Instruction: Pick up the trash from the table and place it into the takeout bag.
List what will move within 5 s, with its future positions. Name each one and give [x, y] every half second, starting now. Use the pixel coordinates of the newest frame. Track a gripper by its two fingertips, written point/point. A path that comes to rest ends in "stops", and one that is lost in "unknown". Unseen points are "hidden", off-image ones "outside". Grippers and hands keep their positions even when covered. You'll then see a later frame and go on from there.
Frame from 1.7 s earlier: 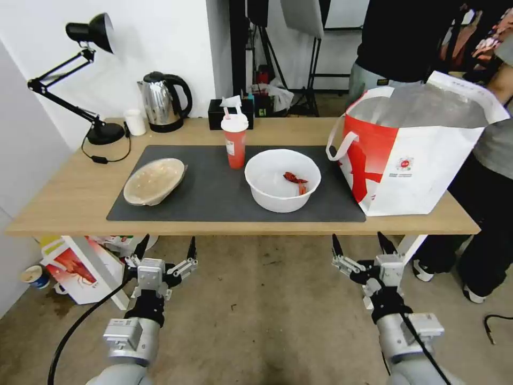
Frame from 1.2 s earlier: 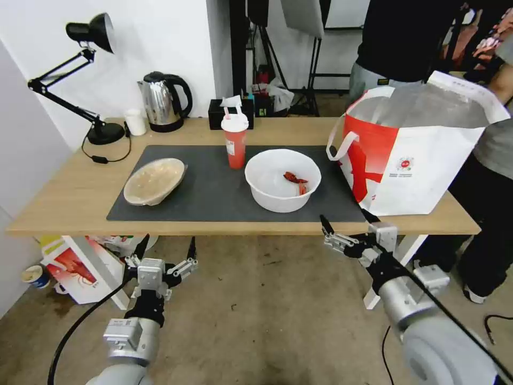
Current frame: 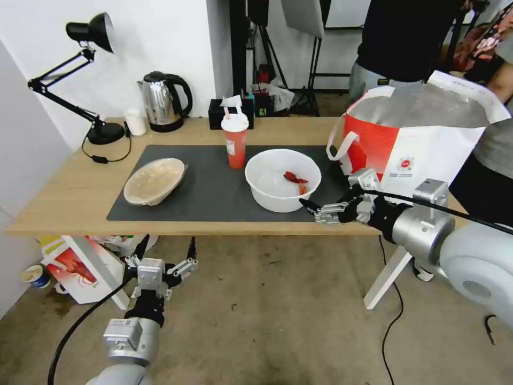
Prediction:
robot's right gripper: [333, 177]/[300, 199] [326, 168]/[296, 191] [316, 142]/[291, 168] [297, 127]/[275, 153] [281, 110]/[263, 139] [250, 140]/[234, 171] [258, 153]/[242, 184] [265, 141]/[248, 172] [269, 152]/[251, 182] [270, 155]/[252, 182] [274, 165]/[256, 192]

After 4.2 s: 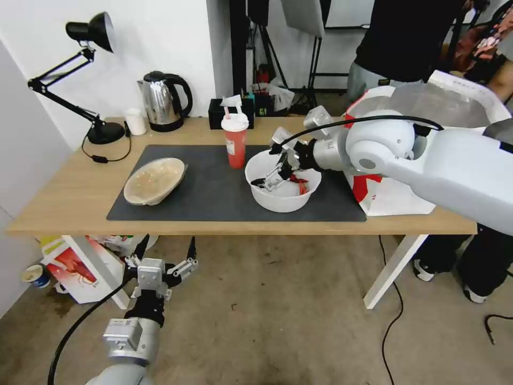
robot's right gripper: [269, 154]/[251, 183] [271, 159]/[254, 187] [274, 169]/[256, 196] [274, 173]/[258, 200] [273, 174]/[256, 202] [271, 175]/[255, 203] [276, 179]/[261, 207] [281, 179]/[266, 206] [282, 181]/[267, 207] [282, 183]/[267, 208] [278, 192]/[270, 206]

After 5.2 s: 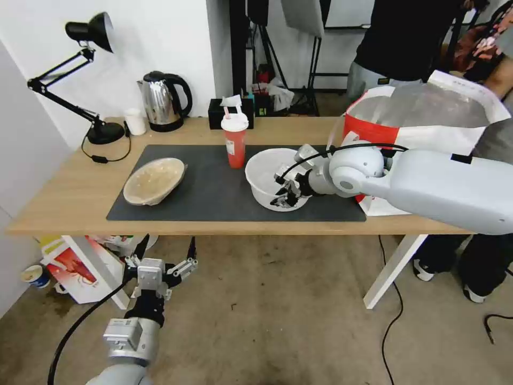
white plastic bowl with food scraps: [283, 179] [289, 180] [289, 180] [291, 172] [292, 161] [289, 136] [297, 105] [310, 67] [337, 58] [364, 52] [396, 56]
robot's right gripper: [276, 196]/[272, 203] [272, 202]/[272, 202] [271, 201]/[271, 201] [269, 194]/[269, 194] [270, 176]/[270, 176] [266, 156]/[266, 156] [269, 124]/[269, 124] [280, 80]/[280, 80] [294, 50]/[294, 50] [328, 58]/[328, 59] [364, 59]/[364, 59]

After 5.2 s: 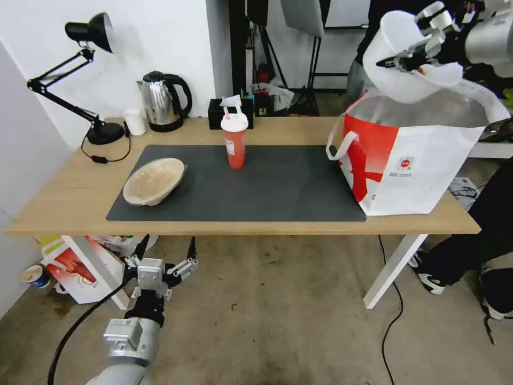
white plastic bowl with food scraps: [410, 60] [414, 81] [414, 90] [414, 99] hidden hidden hidden hidden hidden hidden hidden
robot's right gripper: [376, 62]/[376, 62] [383, 78]/[382, 78] [381, 93]/[381, 93] [384, 99]/[383, 100] [402, 87]/[382, 98] [412, 72]/[378, 90] [417, 55]/[381, 71] [424, 11]/[379, 26] [426, 49]/[369, 57] [443, 106]/[380, 108] [419, 172]/[358, 170]

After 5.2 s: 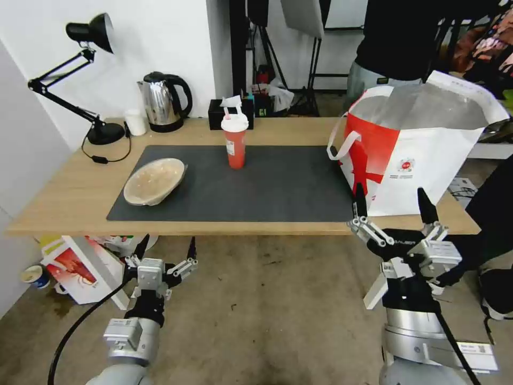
robot's right gripper: [418, 190]/[360, 185] [403, 222]/[351, 215] [396, 228]/[345, 222] [392, 235]/[341, 232] [387, 236]/[336, 236] [387, 233]/[336, 234] [391, 230]/[340, 231] [390, 235]/[339, 234] [390, 237]/[340, 236] [389, 240]/[339, 238] [331, 209]/[287, 225]

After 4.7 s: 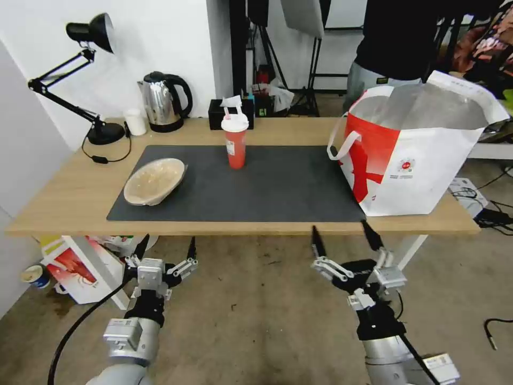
robot's right gripper: [369, 225]/[321, 228] [320, 203]/[278, 223] [307, 177]/[270, 192] [288, 166]/[254, 178] [277, 154]/[244, 166] [270, 145]/[237, 155] [260, 143]/[228, 155] [252, 139]/[221, 150] [252, 133]/[221, 144] [254, 130]/[224, 140] [259, 127]/[229, 135]

